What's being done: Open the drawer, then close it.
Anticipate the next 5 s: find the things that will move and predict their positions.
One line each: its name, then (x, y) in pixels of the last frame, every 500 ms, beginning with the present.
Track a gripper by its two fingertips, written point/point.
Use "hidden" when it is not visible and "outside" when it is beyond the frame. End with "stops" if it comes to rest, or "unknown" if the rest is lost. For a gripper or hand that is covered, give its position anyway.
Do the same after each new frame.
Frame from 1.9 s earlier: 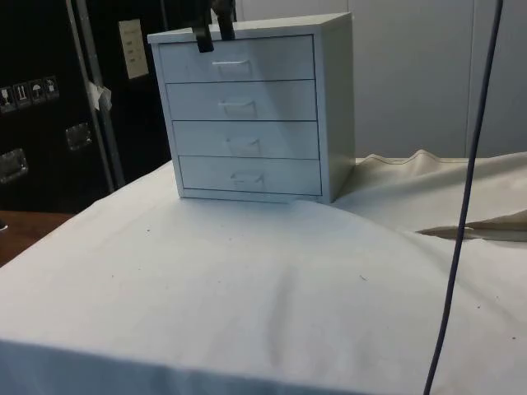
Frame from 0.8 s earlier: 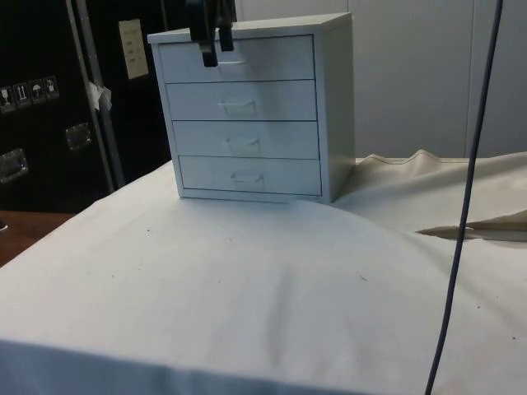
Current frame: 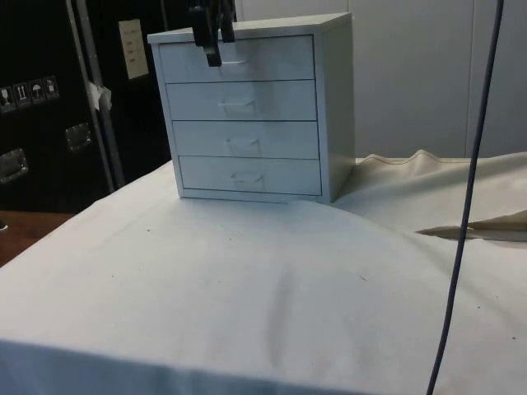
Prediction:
white metal drawer: (237, 59) (237, 59) (237, 59) (237, 59) (237, 59) (232, 58) (226, 57) (219, 61) (213, 67) (209, 71) (214, 87)
black robot gripper: (215, 65)/(229, 41) (215, 72)/(228, 43) (217, 82)/(230, 49) (217, 97)/(229, 61) (222, 89)/(228, 66) (217, 78)/(221, 63) (209, 73)/(210, 61) (198, 78)/(199, 67) (188, 87)/(189, 77) (181, 94)/(182, 83) (177, 101)/(184, 82)

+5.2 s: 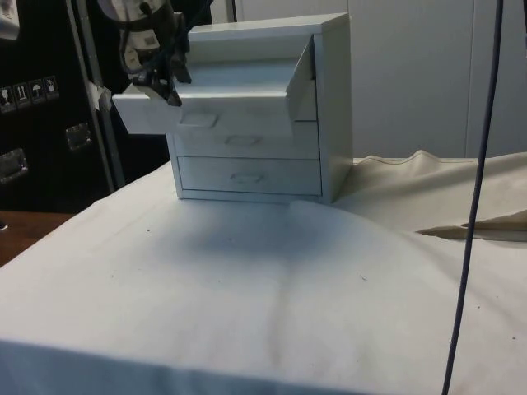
white metal drawer: (217, 95) (217, 94) (217, 94) (217, 93) (217, 93) (217, 92) (217, 83) (217, 74) (219, 67) (225, 66) (230, 63)
black robot gripper: (176, 105)/(186, 81) (167, 123)/(187, 75) (161, 160)/(184, 109) (172, 151)/(187, 109) (182, 141)/(189, 110) (193, 132)/(192, 111) (193, 115)/(192, 96) (194, 98)/(192, 81) (199, 88)/(197, 73) (208, 85)/(206, 70) (216, 81)/(213, 66)

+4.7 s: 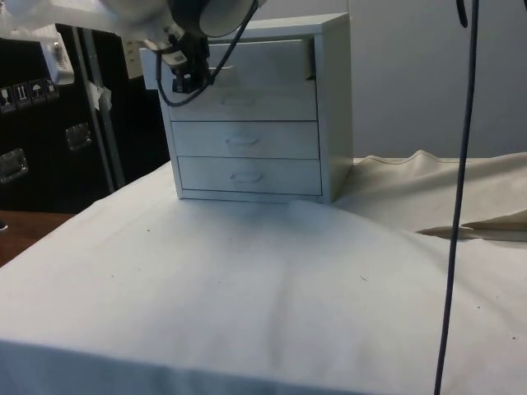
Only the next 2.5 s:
white metal drawer: (226, 65) (233, 62) (236, 60) stops
black robot gripper: (211, 83)/(208, 68) (220, 80)/(217, 65) (219, 77)/(217, 62) (215, 75)/(213, 53) (204, 71)/(209, 34) (198, 68)/(207, 22)

